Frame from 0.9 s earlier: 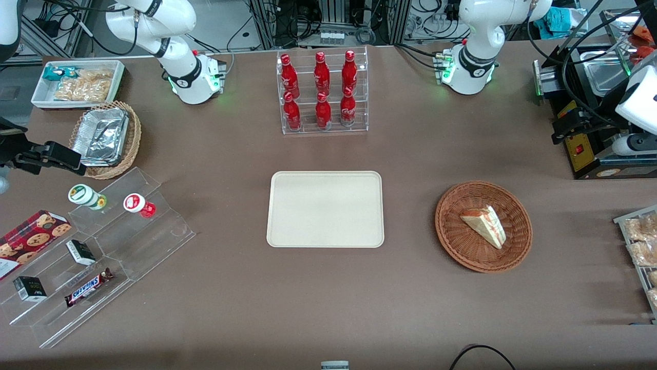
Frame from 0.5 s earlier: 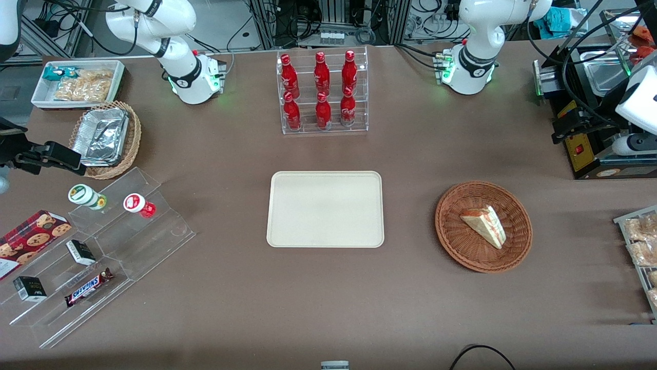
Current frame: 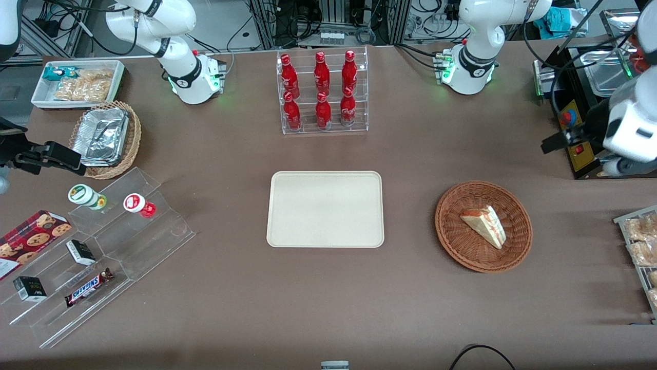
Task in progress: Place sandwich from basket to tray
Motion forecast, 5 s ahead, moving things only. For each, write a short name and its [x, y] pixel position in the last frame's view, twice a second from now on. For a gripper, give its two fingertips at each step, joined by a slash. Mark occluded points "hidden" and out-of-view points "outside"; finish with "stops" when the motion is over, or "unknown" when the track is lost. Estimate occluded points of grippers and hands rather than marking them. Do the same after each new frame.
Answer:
triangular sandwich: [486, 225] [486, 225] [486, 225] [486, 225] [486, 225] [486, 225] [474, 223] [409, 216] [341, 209] [329, 205] [328, 204]
gripper: [545, 150]/[581, 137] [514, 195]/[538, 175] [489, 219]/[508, 197] [483, 226]/[501, 204] [478, 227]/[494, 205] [477, 222]/[485, 212] [477, 216]/[482, 211] [392, 195]/[399, 191] [336, 195]/[344, 194] [327, 192]/[335, 192] [318, 194]/[339, 193]

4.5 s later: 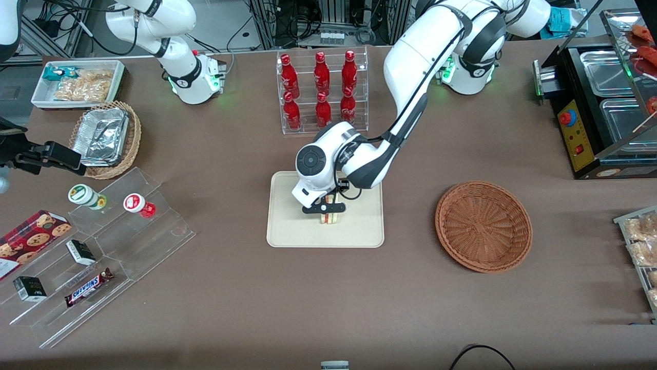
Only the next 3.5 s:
gripper: [327, 192]/[335, 192] [317, 194]/[340, 193] [353, 187]/[386, 183] [432, 180]/[469, 174] [499, 163]/[538, 156] [532, 152]/[573, 146] [546, 147]/[588, 140] [550, 146]/[593, 140]

